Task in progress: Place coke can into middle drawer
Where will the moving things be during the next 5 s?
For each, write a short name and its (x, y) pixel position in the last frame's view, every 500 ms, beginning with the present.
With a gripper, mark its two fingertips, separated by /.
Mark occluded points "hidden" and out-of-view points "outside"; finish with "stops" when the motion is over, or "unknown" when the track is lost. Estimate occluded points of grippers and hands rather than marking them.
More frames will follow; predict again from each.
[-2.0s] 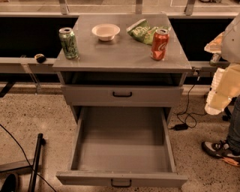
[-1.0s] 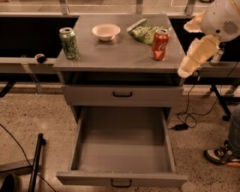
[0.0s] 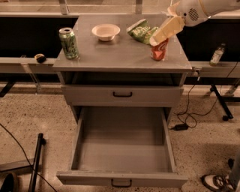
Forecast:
red coke can: (160, 45) (160, 45) (160, 45) (160, 45) (160, 45) (159, 45) (158, 48) (158, 48) (157, 48) (157, 48) (155, 49)
robot gripper: (152, 42)/(168, 9) (145, 38)/(164, 10) (141, 39)/(162, 13) (142, 42)/(163, 16) (142, 46)/(162, 21) (142, 45)/(158, 25) (144, 40)/(151, 31) (144, 39)/(151, 31) (144, 39)/(151, 31) (144, 41)/(153, 29) (141, 46)/(160, 22)

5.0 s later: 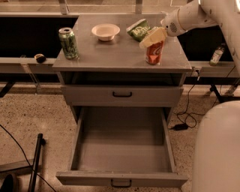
red coke can: (155, 49) (155, 49) (155, 49) (153, 49) (148, 49) (147, 48) (145, 47) (149, 47) (149, 47) (146, 46) (140, 43)
robot gripper: (141, 46)/(160, 22) (145, 48)/(162, 26) (149, 51)/(164, 30) (154, 52)/(160, 43) (154, 54)/(156, 50) (153, 53)/(155, 49) (150, 52)/(154, 47) (145, 54)/(153, 41) (140, 57)/(148, 39) (134, 53)/(142, 40) (130, 46)/(135, 39)

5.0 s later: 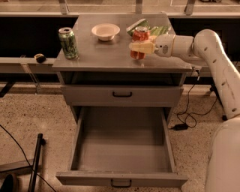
red coke can: (140, 43) (143, 44) (157, 55) (165, 66) (164, 73) (166, 84) (166, 88) (160, 107) (158, 127) (159, 135) (159, 141)
robot gripper: (130, 46)/(135, 39) (135, 47)/(139, 40) (148, 59)/(152, 50) (156, 69)/(160, 60) (155, 78)/(159, 68) (157, 89)/(161, 78) (157, 93)/(162, 82) (152, 112)/(157, 100) (150, 132)/(155, 121) (151, 141)/(156, 129) (152, 147)/(157, 135)

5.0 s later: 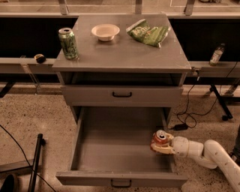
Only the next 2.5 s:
red coke can: (159, 141) (160, 142) (162, 143) (164, 144) (164, 145) (148, 132)
robot gripper: (152, 147)/(157, 135) (153, 147)/(158, 136) (155, 148)/(160, 136) (156, 150)/(161, 137) (156, 152)/(161, 136) (159, 160)/(166, 130)

